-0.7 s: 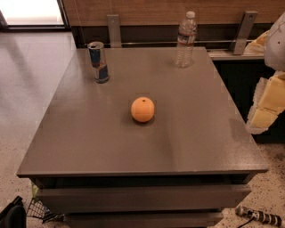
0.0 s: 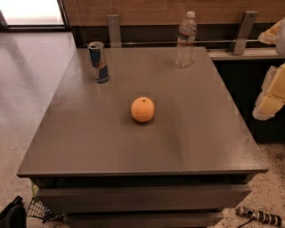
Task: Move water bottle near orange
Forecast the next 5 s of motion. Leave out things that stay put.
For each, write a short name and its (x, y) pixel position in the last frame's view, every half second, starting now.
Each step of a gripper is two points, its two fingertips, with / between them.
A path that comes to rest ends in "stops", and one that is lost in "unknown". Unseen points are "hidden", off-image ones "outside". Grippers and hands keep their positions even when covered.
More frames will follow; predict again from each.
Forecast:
robot gripper: (260, 116)/(260, 39) (247, 88)/(262, 24) (234, 60)/(264, 10) (221, 43)/(261, 2) (215, 44)/(256, 5) (201, 45)/(238, 14) (191, 45)/(222, 20) (184, 44)/(207, 25) (176, 44)/(192, 31) (177, 41)/(183, 35) (177, 41)/(182, 35)

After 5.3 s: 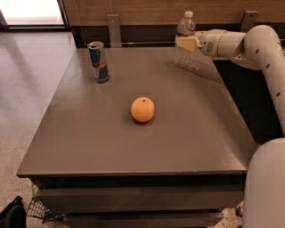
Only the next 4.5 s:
clear plastic water bottle: (184, 41) (185, 36) (191, 24) (200, 22) (202, 38) (200, 62) (195, 81) (189, 91) stops
robot gripper: (176, 41)/(181, 35) (177, 36)/(182, 30) (183, 26)/(188, 18) (191, 23)/(196, 15) (193, 39)/(197, 30) (190, 65)/(195, 53) (185, 84)/(190, 71) (180, 96)/(186, 81) (179, 98)/(184, 83) (177, 101)/(187, 82)

